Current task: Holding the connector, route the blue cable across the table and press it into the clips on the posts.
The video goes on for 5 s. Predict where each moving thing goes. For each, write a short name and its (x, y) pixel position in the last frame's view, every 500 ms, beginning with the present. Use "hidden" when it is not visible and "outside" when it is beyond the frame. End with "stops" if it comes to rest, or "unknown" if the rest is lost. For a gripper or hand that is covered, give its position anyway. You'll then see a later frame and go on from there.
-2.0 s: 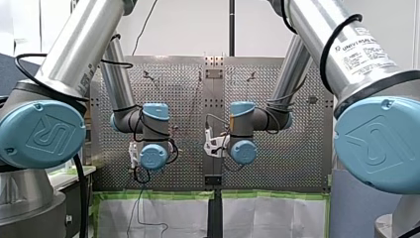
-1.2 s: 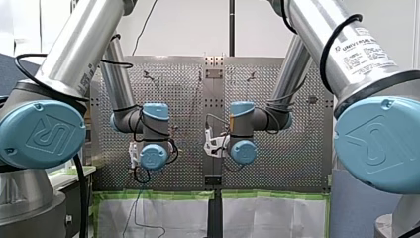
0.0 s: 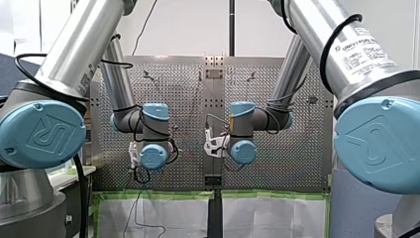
blue cable with connector: (144, 184) (144, 184) (143, 185) (143, 186) (143, 187) (143, 187) (143, 183) (140, 175) (135, 166) (129, 157) (126, 150)
robot's left gripper: (171, 144) (171, 144) (171, 144) (169, 150) (169, 151) (169, 151) (170, 142) (165, 127) (157, 111) (142, 97) (135, 84)
robot's right gripper: (224, 142) (224, 142) (224, 142) (221, 159) (222, 164) (222, 164) (217, 151) (206, 122) (198, 100) (191, 97) (186, 85)

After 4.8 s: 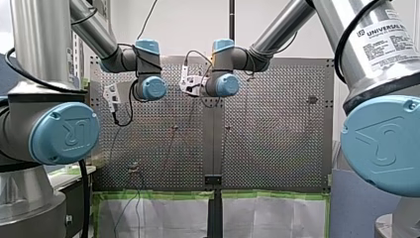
blue cable with connector: (125, 152) (127, 148) (127, 145) (127, 144) (125, 143) (122, 141) (122, 142) (123, 143) (126, 144) stops
robot's left gripper: (134, 89) (139, 82) (142, 78) (140, 81) (137, 74) (134, 74) (133, 74) (133, 77) (135, 76) (135, 77) (132, 85)
robot's right gripper: (188, 91) (184, 80) (176, 89) (176, 80) (175, 72) (172, 69) (173, 75) (174, 75) (178, 75) stops

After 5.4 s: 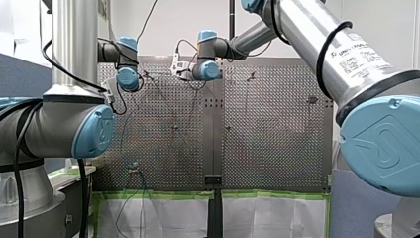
robot's left gripper: (134, 84) (138, 83) (148, 71) (155, 67) (161, 72) (162, 76) (160, 81) (159, 81) (156, 91) (156, 99) (157, 118)
robot's right gripper: (181, 76) (182, 76) (185, 76) (185, 77) (185, 76) (185, 77) (185, 77) (185, 77) (182, 87) (183, 98) (188, 112)

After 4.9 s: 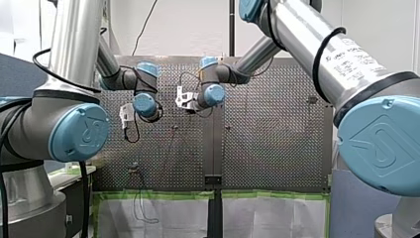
blue cable with connector: (133, 139) (135, 137) (136, 135) (136, 133) (136, 131) (136, 130) (137, 127) (137, 125) stops
robot's left gripper: (155, 114) (160, 121) (160, 124) (160, 130) (163, 130) (163, 123) (161, 121) (162, 127) (158, 130) (159, 135) (163, 127)
robot's right gripper: (187, 110) (190, 120) (193, 128) (195, 126) (198, 126) (199, 125) (204, 124) (206, 124) (205, 124) (206, 125) (208, 127)

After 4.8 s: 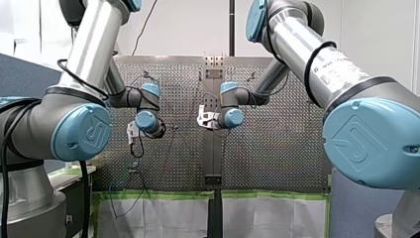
robot's left gripper: (162, 131) (165, 126) (175, 120) (187, 127) (189, 130) (190, 124) (189, 137) stops

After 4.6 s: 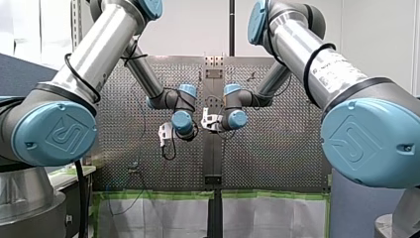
blue cable with connector: (145, 121) (145, 121) (145, 121) (145, 121) (145, 121) (145, 121) (144, 120) (144, 119) (143, 117) (142, 115) (141, 112)
robot's left gripper: (191, 135) (189, 133) (190, 133) (189, 132) (188, 134) (186, 134) (184, 126) (186, 113) (189, 97) (188, 77) (187, 64)
robot's right gripper: (211, 129) (211, 130) (211, 130) (211, 130) (211, 130) (211, 130) (211, 119) (215, 111) (216, 93) (215, 71) (217, 70)

